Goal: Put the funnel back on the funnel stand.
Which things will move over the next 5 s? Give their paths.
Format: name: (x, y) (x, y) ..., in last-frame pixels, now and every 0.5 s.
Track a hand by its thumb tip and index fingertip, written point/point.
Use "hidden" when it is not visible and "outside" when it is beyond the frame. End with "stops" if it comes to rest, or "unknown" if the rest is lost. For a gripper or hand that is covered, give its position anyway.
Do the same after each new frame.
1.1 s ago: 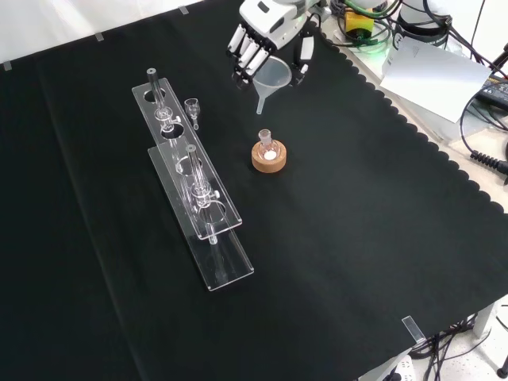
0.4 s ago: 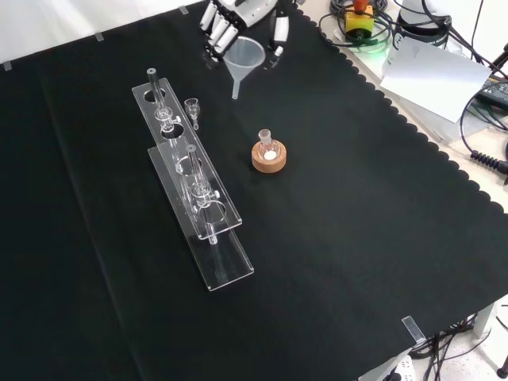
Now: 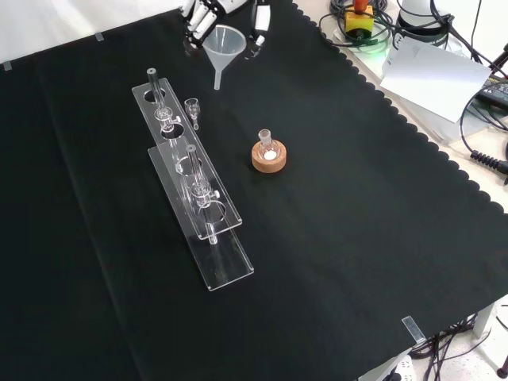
translucent plastic funnel: (223, 50) (212, 39) (188, 19) (168, 37) (158, 44) (154, 47) (153, 49) (155, 55) (155, 64) (155, 73) (152, 82)
white five-fingered robot hand: (250, 56)/(190, 52) (239, 47)/(177, 38) (217, 27)/(153, 16) (196, 45)/(134, 39) (185, 53)/(126, 47) (181, 55)/(120, 49) (180, 58)/(120, 53) (183, 63)/(122, 58) (183, 71)/(123, 68) (183, 79)/(124, 77) (183, 79)/(117, 80)

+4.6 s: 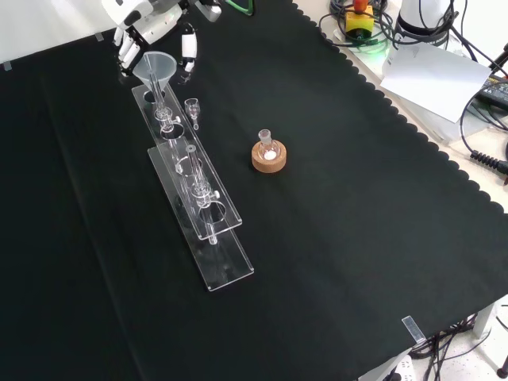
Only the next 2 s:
translucent plastic funnel: (155, 75) (151, 84) stops
white five-fingered robot hand: (183, 80)/(124, 79) (183, 79)/(115, 80) (200, 60)/(131, 56) (220, 37)/(154, 26) (237, 18)/(171, 2)

